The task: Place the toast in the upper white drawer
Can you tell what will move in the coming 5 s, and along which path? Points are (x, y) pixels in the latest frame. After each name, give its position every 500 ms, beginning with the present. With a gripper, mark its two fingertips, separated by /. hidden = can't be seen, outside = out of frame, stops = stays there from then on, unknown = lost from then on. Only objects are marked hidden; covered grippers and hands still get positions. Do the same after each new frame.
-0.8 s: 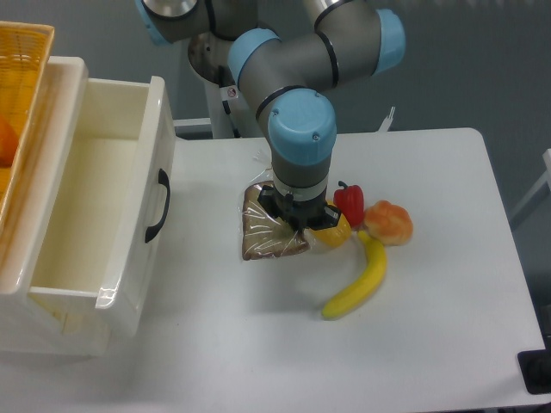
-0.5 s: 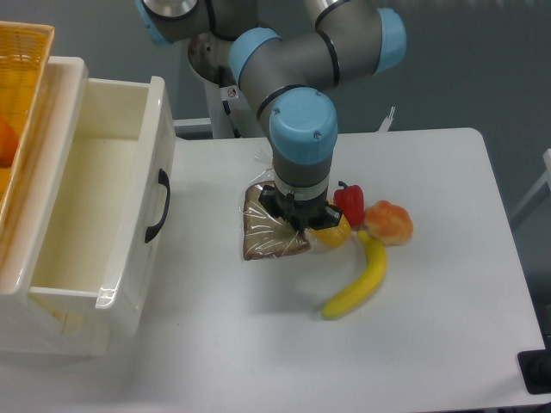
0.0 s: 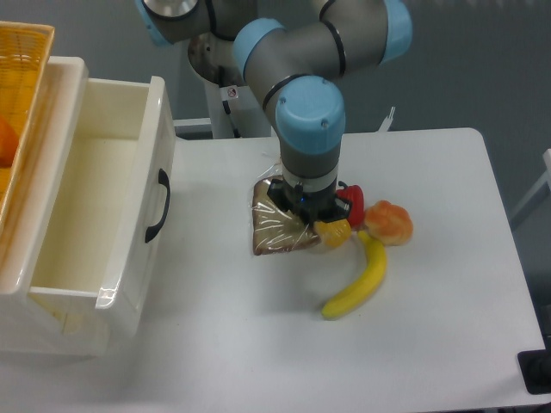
plastic-wrapped toast slice: (283, 215) (284, 175) (263, 130) (242, 89) (240, 72) (223, 84) (198, 111) (184, 125) (172, 146) (159, 151) (146, 151)
gripper: (316, 227)/(314, 227) (320, 186)/(318, 185) (294, 126)/(292, 126) (272, 87)/(270, 86) (277, 64)/(275, 64) (254, 76)/(252, 76) (227, 111)/(225, 111) (215, 125)/(213, 125) (202, 144)/(200, 143) (189, 156)/(187, 156) (177, 157)/(173, 156)

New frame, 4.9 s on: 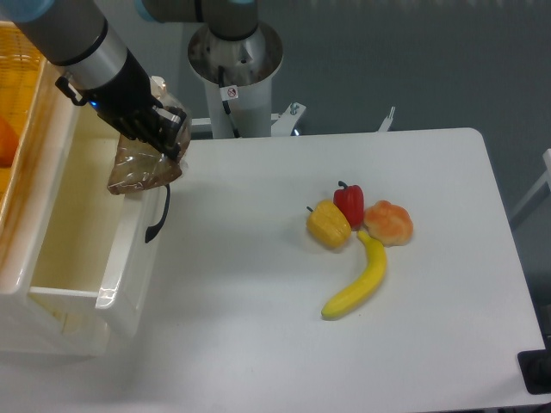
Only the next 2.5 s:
plastic-wrapped toast slice: (149, 151) (137, 151) (126, 151) (122, 153) (114, 170) (107, 191)
gripper: (179, 157)/(175, 156) (164, 160)/(161, 159) (161, 161)/(151, 158) (163, 161)/(141, 154) (150, 151)/(122, 141) (188, 143)/(136, 129)

